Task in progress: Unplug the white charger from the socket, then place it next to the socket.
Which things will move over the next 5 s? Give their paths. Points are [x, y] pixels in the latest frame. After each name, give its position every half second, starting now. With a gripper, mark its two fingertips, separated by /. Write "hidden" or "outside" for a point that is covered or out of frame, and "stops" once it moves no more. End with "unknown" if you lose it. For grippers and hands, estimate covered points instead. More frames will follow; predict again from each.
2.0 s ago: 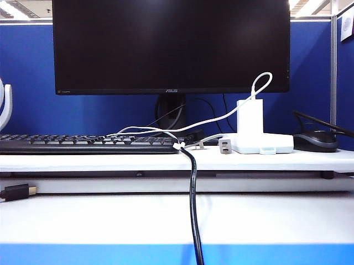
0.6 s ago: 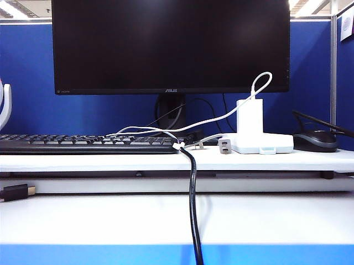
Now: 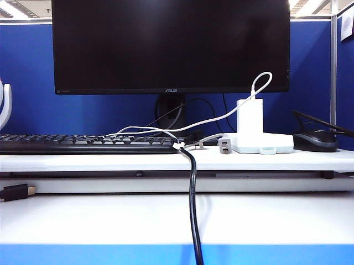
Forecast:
white charger: [250, 116] [250, 116] [250, 116] [250, 116] [249, 116] [245, 116] [239, 116] [230, 117] [226, 117] stops
white power strip: [258, 143] [258, 143] [258, 143] [258, 143] [257, 143] [253, 142] [246, 142] [235, 142] [230, 142] stops
light grey plug: [225, 145] [225, 145] [225, 145] [225, 145] [225, 145] [224, 145] [217, 144] [213, 143] stops
robot's left gripper: outside [97, 5]/[97, 5] [154, 47]/[154, 47] [161, 47]/[161, 47] [161, 46]/[161, 46] [161, 46]/[161, 46] [161, 48]/[161, 48] [161, 49]/[161, 49] [163, 49]/[163, 49] [166, 60]/[166, 60] [182, 75]/[182, 75]
robot's right gripper: outside [283, 6]/[283, 6] [274, 73]/[274, 73] [260, 97]/[260, 97] [261, 102]/[261, 102] [265, 99]/[265, 99] [255, 110]/[255, 110] [243, 105]/[243, 105] [236, 96]/[248, 98] [229, 99]/[240, 101] [224, 105]/[233, 106]

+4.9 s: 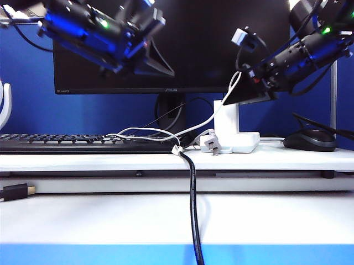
white charger: [226, 117] [226, 117] [226, 117] [225, 117] [225, 117] [225, 117] [223, 116] [222, 115] [221, 113] stops
robot's left gripper: [177, 72]/[177, 72] [197, 81]/[197, 81] [226, 99]/[226, 99] [223, 108]/[223, 108] [227, 114]/[227, 114] [228, 127]/[228, 127] stops
robot's right gripper: [224, 103]/[234, 104] [222, 110]/[231, 112] [221, 109]/[229, 110] [221, 108]/[227, 109] [221, 108]/[226, 109] [221, 108]/[226, 109] [218, 105]/[223, 106] [217, 103]/[222, 105] [215, 100]/[221, 102] [213, 101]/[218, 102] [213, 99]/[218, 99]

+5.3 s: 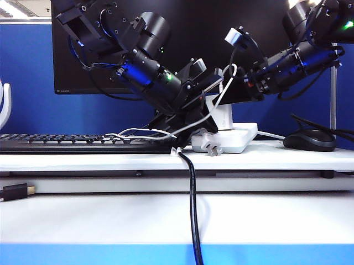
white charger: [220, 112] [220, 111] [220, 111] [219, 111] [219, 111] [220, 110] [220, 110] [220, 109] [217, 97] [222, 81] [243, 75]
robot's left gripper: [227, 130]/[227, 130] [228, 130]/[228, 130] [228, 131]/[228, 131] [227, 131]/[227, 131] [228, 131]/[228, 131] [228, 129]/[228, 129] [227, 130]/[227, 130] [225, 131]/[225, 131] [224, 134]/[224, 134] [226, 132]/[226, 132] [220, 88]/[220, 88]
robot's right gripper: [213, 99]/[218, 100] [213, 98]/[217, 98] [213, 97]/[217, 97] [213, 99]/[218, 98] [213, 99]/[218, 98] [213, 98]/[219, 97] [214, 97]/[219, 97] [212, 94]/[218, 95] [208, 85]/[213, 85] [215, 71]/[222, 71] [241, 59]/[250, 63]

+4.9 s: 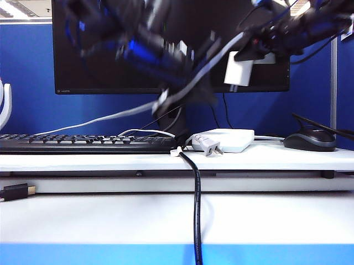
white charger: [240, 69] [254, 95] [271, 115] [275, 123] [272, 131] [264, 138] stops
robot's left gripper: [224, 98]/[224, 98] [211, 90]/[211, 90] [211, 92]/[211, 92] [212, 92]/[212, 92] [213, 92]/[213, 92] [212, 93]/[212, 93] [208, 117]/[208, 117] [217, 128]/[217, 128] [226, 128]/[226, 128] [209, 131]/[209, 131] [212, 132]/[212, 132]
robot's right gripper: [237, 58]/[246, 61] [249, 85]/[260, 92] [268, 106]/[281, 114] [273, 109]/[287, 117] [267, 105]/[285, 116] [272, 94]/[273, 94] [266, 53]/[266, 53] [266, 46]/[267, 46] [266, 46]/[267, 46] [267, 38]/[268, 38] [267, 38]/[268, 38]

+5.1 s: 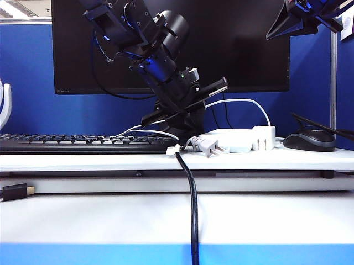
light grey plug: [206, 145] [199, 149] [197, 150] [197, 150] [197, 150] [197, 150] [199, 150] [204, 148] [208, 146] [203, 148] [203, 148]
black power cord: [194, 192] [180, 195] [176, 196] [176, 196] [176, 196] [176, 196] [178, 196] [181, 195] [183, 193] stops
robot's left gripper: [214, 132]/[214, 132] [220, 131]/[220, 131] [212, 77]/[212, 77] outside [158, 75]/[158, 75] [183, 128]/[183, 128] [191, 150]/[191, 150] [201, 155]/[201, 155] [204, 153]/[204, 153] [199, 142]/[199, 142] [199, 130]/[199, 130]
robot's right gripper: [267, 36]/[268, 36] [268, 34]/[268, 35] [267, 32]/[267, 33] outside outside outside outside outside stops

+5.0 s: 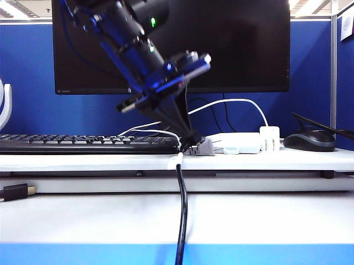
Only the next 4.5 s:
black power cord: [184, 195] [186, 195] [192, 194] [197, 193] [198, 192] [193, 194] [188, 196] [188, 196] [183, 194] [182, 193]
robot's left gripper: [199, 132]/[199, 132] [197, 126]/[197, 126] [195, 138]/[195, 138] [197, 137]/[197, 137] [199, 136]/[199, 136] [190, 116]/[190, 116] [191, 118]/[191, 118] [199, 146]/[199, 146] [202, 150]/[202, 150] [200, 143]/[200, 143]

